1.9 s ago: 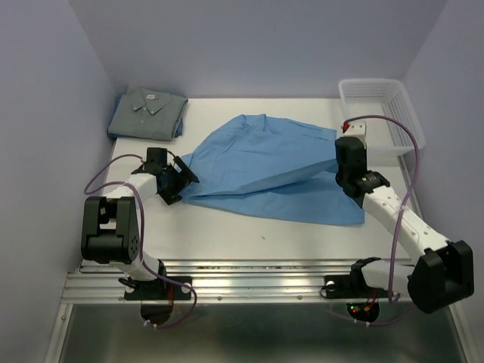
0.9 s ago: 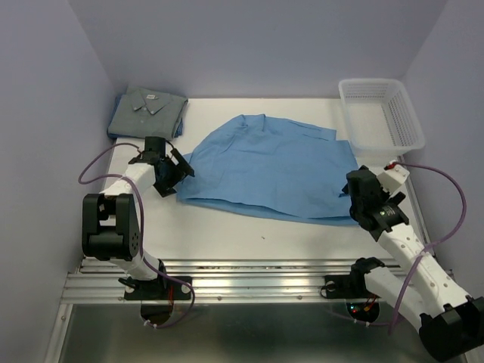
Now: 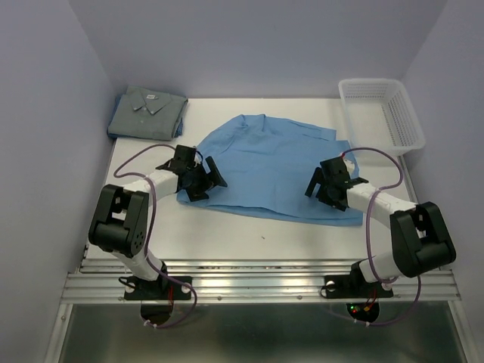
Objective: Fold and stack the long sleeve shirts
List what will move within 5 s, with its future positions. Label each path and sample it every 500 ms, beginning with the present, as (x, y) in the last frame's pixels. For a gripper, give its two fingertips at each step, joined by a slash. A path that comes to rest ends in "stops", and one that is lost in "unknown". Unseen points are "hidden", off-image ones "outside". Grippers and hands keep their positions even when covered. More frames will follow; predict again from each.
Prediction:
light blue long sleeve shirt: (273, 172) (262, 185) (259, 188) (259, 188) (259, 188) (259, 188) (259, 188) (257, 185) (251, 177) stops
robot's left gripper: (207, 197)/(226, 186) (194, 218)/(215, 205) (181, 183)/(204, 171) (200, 124)/(222, 127) (200, 134)/(219, 139) (211, 131)/(229, 136) (225, 134)/(225, 134) (209, 130)/(209, 130) (204, 117)/(204, 117) (204, 120)/(204, 120) (203, 122)/(203, 122)
robot's right gripper: (310, 193)/(332, 202) (308, 202)/(329, 215) (312, 191)/(335, 200) (311, 136)/(335, 143) (311, 146)/(335, 149) (311, 147)/(334, 151) (311, 151)/(334, 155) (310, 148)/(333, 152) (305, 133)/(326, 139) (304, 131)/(321, 136) (313, 138)/(316, 139)

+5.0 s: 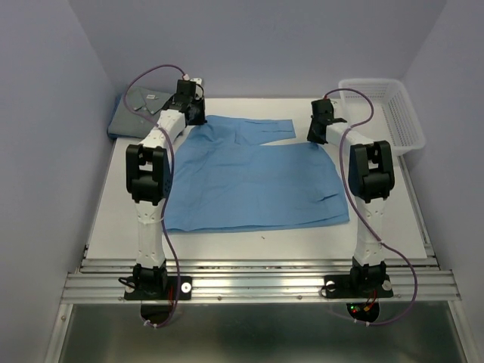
light blue long sleeve shirt: (251, 178) (250, 179) (249, 184) (247, 191) (248, 196) (249, 200) stops
robot's left gripper: (203, 122)/(203, 122) (202, 126)/(202, 126) (194, 143)/(194, 143) (182, 153)/(182, 153) (188, 190)/(188, 190) (188, 204)/(188, 204) (185, 213)/(195, 207) (178, 166)/(201, 155) (207, 113)/(229, 112) (215, 133)/(235, 135) (220, 135)/(238, 138)
robot's right gripper: (313, 138)/(316, 139) (316, 137)/(316, 137) (322, 144)/(322, 144) (324, 151)/(324, 151) (321, 173)/(321, 173) (322, 190)/(323, 190) (314, 188)/(336, 194) (317, 166)/(341, 171) (314, 163)/(339, 167) (317, 169)/(341, 173) (320, 170)/(345, 174)

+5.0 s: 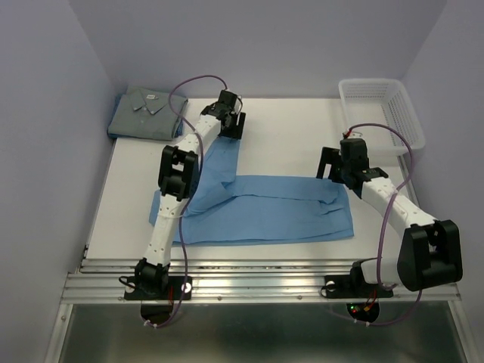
robot's left gripper: (220, 135)/(238, 138) (236, 140)/(236, 140) (274, 143)/(274, 143) (289, 158)/(290, 158) (290, 159)/(290, 160) (309, 180)/(309, 181) (318, 187)/(318, 187) (314, 187)/(321, 205) (292, 165)/(306, 184) (233, 175)/(255, 179) (216, 188)/(238, 187)
robot's right gripper: (320, 170)/(345, 174) (323, 163)/(349, 168) (331, 154)/(357, 159) (337, 155)/(364, 160) (339, 154)/(367, 159) (348, 153)/(376, 161) (348, 153)/(376, 161) (347, 154)/(375, 161) (336, 159)/(363, 164) (303, 181)/(323, 181) (288, 195)/(307, 196)

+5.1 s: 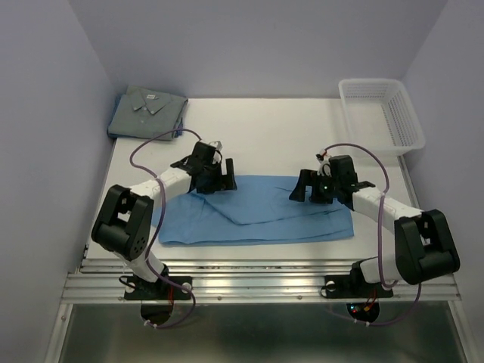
light blue long sleeve shirt: (253, 210) (255, 208) (262, 192) (257, 191) (252, 191) (250, 191) (250, 191) (250, 191) (250, 190) (250, 175) (249, 161)
robot's left gripper: (214, 189)/(236, 187) (190, 204)/(212, 195) (209, 161)/(230, 153) (261, 132)/(279, 130) (254, 126)/(273, 122) (236, 73)/(262, 69) (205, 229)/(227, 221) (205, 268)/(225, 256) (216, 264)/(225, 258) (226, 254)/(226, 254) (229, 215)/(229, 215)
robot's right gripper: (288, 196)/(306, 197) (290, 195)/(309, 197) (291, 194)/(311, 197) (256, 235)/(271, 230) (243, 234)/(259, 226) (256, 212)/(276, 206) (272, 243)/(291, 242) (276, 262)/(295, 266) (272, 264)/(292, 268) (276, 257)/(276, 257) (273, 213)/(273, 213)

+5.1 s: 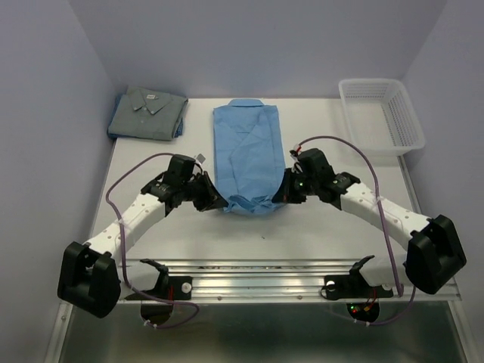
light blue long sleeve shirt: (249, 158) (247, 145) (247, 142) (248, 142) (249, 143) (249, 143) (248, 143) (248, 145) (244, 161) (245, 172) (248, 178)
robot's left gripper: (227, 204)/(227, 204) (223, 154)/(223, 154) (224, 148)/(224, 148) (211, 157)/(230, 146) (211, 143)/(231, 132) (242, 154)/(261, 146) (227, 160)/(243, 149) (225, 159)/(242, 150) (204, 157)/(224, 146) (187, 209)/(206, 194) (201, 207)/(208, 200)
robot's right gripper: (272, 200)/(272, 200) (269, 154)/(269, 154) (268, 147)/(268, 147) (261, 148)/(273, 149) (258, 142)/(277, 141) (252, 156)/(266, 153) (251, 148)/(264, 148) (255, 149)/(271, 149) (246, 175)/(262, 173) (237, 200)/(254, 196) (243, 190)/(261, 186)

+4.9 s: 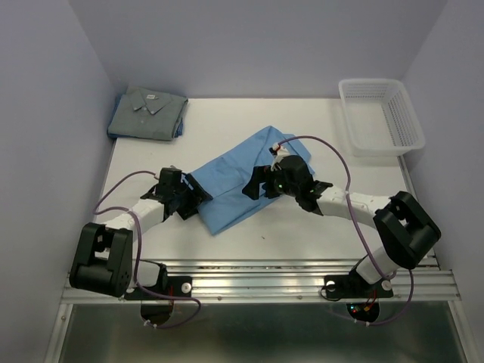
light blue long sleeve shirt: (248, 178) (247, 178) (240, 174) (243, 170) (238, 172) (243, 172) (248, 169) (250, 166) (254, 163) stops
robot's left gripper: (197, 210)/(210, 197) (203, 207)/(205, 205) (196, 189)/(198, 187) (205, 171)/(208, 170) (214, 167)/(217, 166) (217, 167)/(220, 167) (223, 161)/(225, 161) (237, 154)/(239, 154) (256, 152)/(258, 151) (267, 151)/(269, 150) (271, 151)/(273, 150)
robot's right gripper: (241, 190)/(260, 186) (248, 180)/(269, 173) (247, 170)/(248, 170) (226, 179)/(226, 179) (220, 182)/(220, 182) (242, 163)/(244, 162) (283, 170)/(283, 170) (283, 172)/(283, 172) stops

